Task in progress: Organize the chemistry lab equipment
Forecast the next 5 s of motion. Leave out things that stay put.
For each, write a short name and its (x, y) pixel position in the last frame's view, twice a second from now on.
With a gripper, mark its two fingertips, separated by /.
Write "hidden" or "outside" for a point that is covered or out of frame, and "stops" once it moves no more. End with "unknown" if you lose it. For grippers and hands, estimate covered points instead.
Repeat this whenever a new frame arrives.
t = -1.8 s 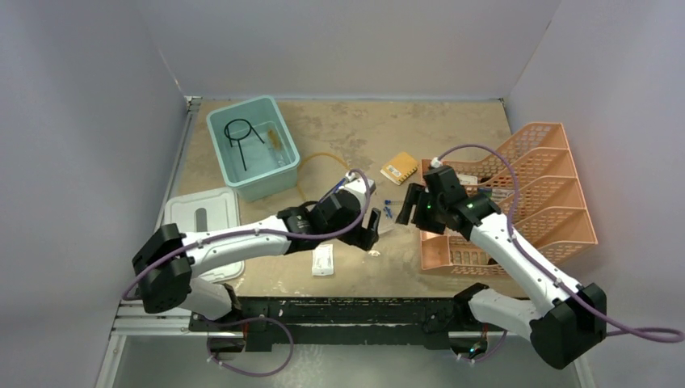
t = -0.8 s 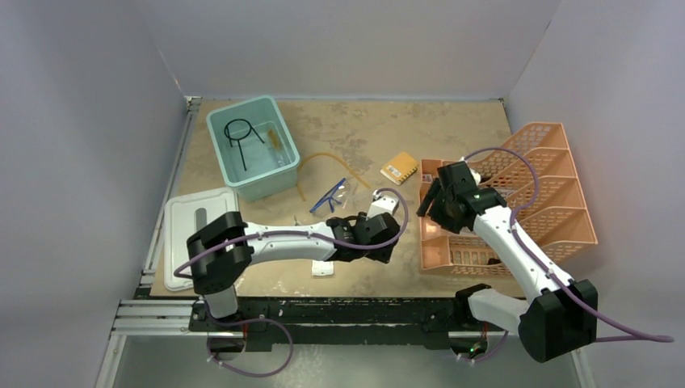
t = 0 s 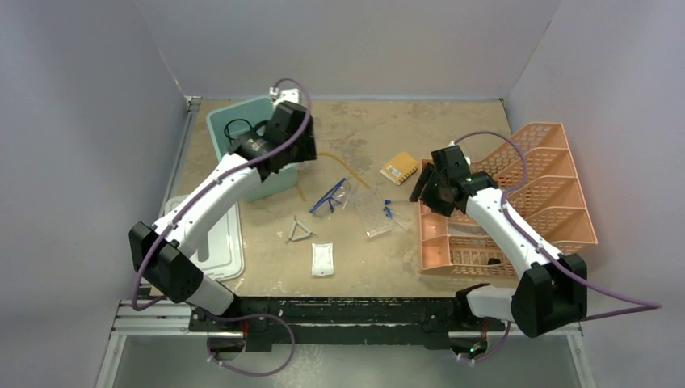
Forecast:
clear glass funnel: (347, 194) (347, 194) (347, 194) (347, 194) (347, 194) (347, 194) (347, 194) (343, 189) (321, 158) (272, 158) (258, 165)
robot's left gripper: (290, 151)/(311, 149) (243, 148)/(261, 140) (243, 170)/(259, 162) (242, 173)/(260, 164) (228, 141)/(251, 128) (277, 150)/(298, 146) (267, 146)/(289, 141) (256, 144)/(279, 137) (235, 142)/(259, 131) (185, 133)/(209, 116) (188, 138)/(212, 121)
robot's right gripper: (413, 199)/(432, 208) (404, 191)/(423, 199) (402, 182)/(421, 189) (401, 182)/(421, 188) (393, 174)/(413, 178) (345, 189)/(359, 185) (343, 198)/(351, 194) (351, 192)/(351, 192) (340, 164)/(340, 164) (270, 155)/(270, 155) (246, 170)/(246, 170)

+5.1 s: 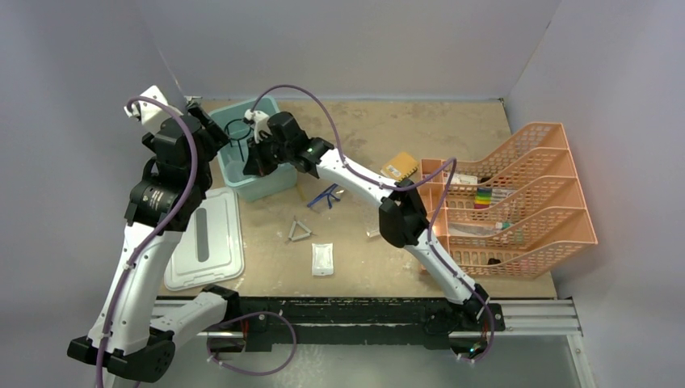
clay triangle: (300, 232) (300, 232) (300, 232) (300, 232) (300, 232) (299, 231) (299, 230) (293, 187) (271, 144) (267, 165) hidden
robot's left gripper: (187, 140)/(212, 123) (191, 143)/(217, 127) (213, 149)/(243, 135) (276, 195)/(296, 191) (282, 220)/(294, 220) (289, 224)/(296, 224) (292, 226)/(293, 226) (289, 179)/(291, 179) (259, 145)/(260, 144) (259, 166)/(261, 166) (258, 174)/(266, 172)
robot's right gripper: (245, 171)/(245, 171) (244, 173)/(252, 168) (263, 149)/(271, 145) (347, 156)/(358, 157) (356, 168)/(366, 170) (356, 168)/(365, 169) (357, 167)/(366, 169) (357, 165)/(367, 167) (360, 159)/(369, 160) stops

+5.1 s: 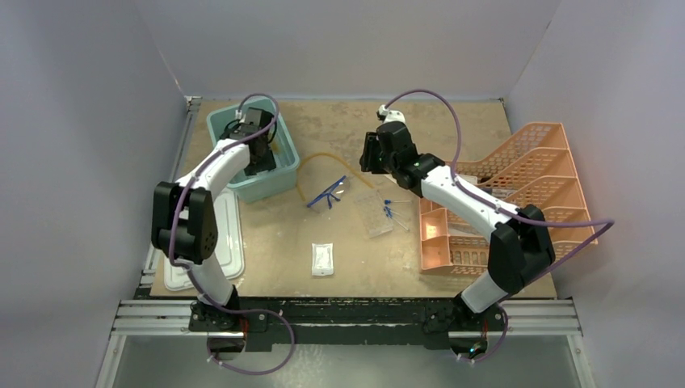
white packet: (322, 258) (322, 258) (322, 258) (322, 259) (322, 261) (317, 263) (321, 221) (283, 145) (261, 150) (246, 165) (242, 170)
robot's left gripper: (256, 172)/(267, 169) (267, 148)/(282, 145) (292, 221)/(306, 219) (304, 249)/(314, 246) (313, 254)/(321, 251) (314, 255)/(315, 254) (318, 215)/(319, 214) (281, 130)/(283, 129) (262, 140)/(263, 140) (242, 162)/(244, 161) (229, 155)/(239, 152)
robot's right gripper: (361, 160)/(372, 160) (359, 171)/(372, 170) (347, 194)/(360, 193) (336, 245)/(345, 244) (328, 249)/(332, 248) (323, 248)/(324, 248) (335, 214)/(340, 214) (350, 183)/(355, 183) (353, 174)/(359, 173) (351, 166)/(357, 166) (348, 165)/(360, 164)

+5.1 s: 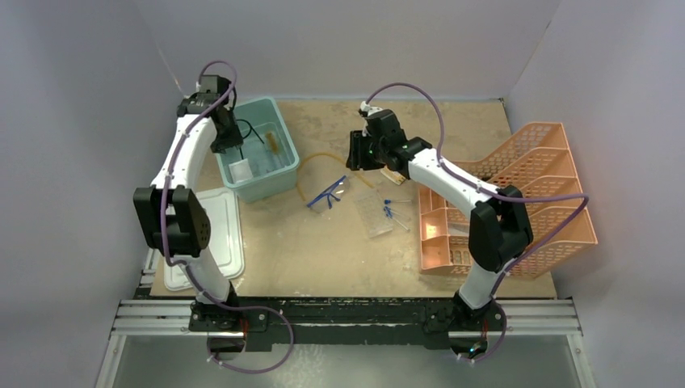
yellow rubber tubing: (330, 169) (330, 169) (330, 169) (330, 169) (330, 169) (333, 146) (335, 97) (294, 120) (266, 130) (259, 145) (258, 151)
robot's left gripper: (226, 150)/(237, 147) (236, 135)/(250, 129) (248, 135)/(261, 129) (249, 134)/(262, 128) (248, 137)/(262, 130) (248, 138)/(261, 131) (242, 133)/(256, 126) (209, 134)/(223, 122) (194, 140)/(208, 127) (195, 143)/(209, 130) (198, 147)/(212, 134)
robot's right gripper: (348, 164)/(361, 163) (356, 163)/(365, 162) (348, 162)/(358, 160) (338, 165)/(345, 162) (340, 161)/(341, 160) (347, 150)/(347, 150) (339, 80)/(339, 80) (299, 92)/(299, 92) (270, 103)/(270, 103) (260, 133)/(260, 133) (263, 140)/(263, 140)

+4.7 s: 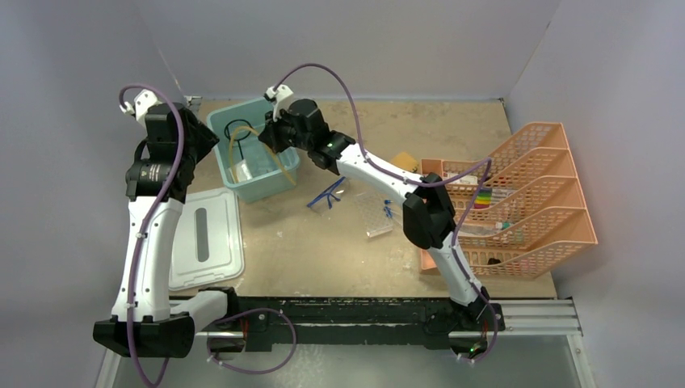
blue safety glasses: (327, 194) (327, 194) (327, 194) (327, 194) (327, 194) (327, 194) (327, 194) (327, 194) (325, 195) (320, 192) (309, 159)
robot's left gripper: (196, 145)/(210, 132) (199, 148)/(213, 135) (200, 150)/(214, 138) (200, 151)/(214, 138) (202, 151)/(216, 138) (233, 147)/(247, 138) (291, 160)/(311, 157) (321, 187)/(334, 191) (323, 191)/(333, 195) (330, 193)/(331, 193) (337, 176)/(339, 177)
robot's right gripper: (259, 137)/(259, 137) (268, 141)/(268, 141) (270, 129)/(270, 129) (270, 130)/(272, 128) (260, 116)/(268, 109) (301, 119)/(321, 111) (374, 169)/(393, 170) (380, 176)/(399, 180) stops

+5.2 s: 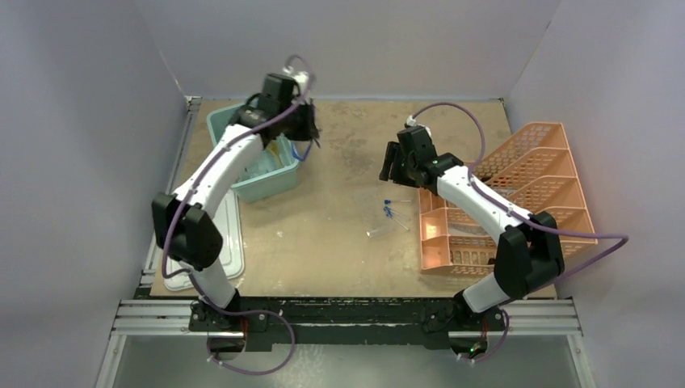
blue safety glasses: (304, 145) (271, 133) (276, 139) (270, 140) (270, 144) (273, 151) (272, 153) (272, 154) (272, 155) hidden hidden
robot's left gripper: (318, 136)/(319, 136) (284, 120)/(285, 119) (285, 127)/(286, 126) (277, 127)/(278, 126) (275, 132)/(276, 131) (280, 140)/(282, 139) (272, 138)/(281, 134) (283, 128)/(297, 125) (310, 157)/(325, 158) (315, 161)/(330, 161) (318, 160)/(333, 159)
robot's right gripper: (382, 175)/(400, 179) (377, 173)/(395, 175) (379, 174)/(396, 176) (377, 174)/(394, 177) (377, 176)/(393, 178) (376, 174)/(393, 177) (378, 173)/(395, 176) (387, 183)/(402, 183) (395, 202)/(408, 197) (393, 200)/(404, 195) (393, 193)/(393, 193)

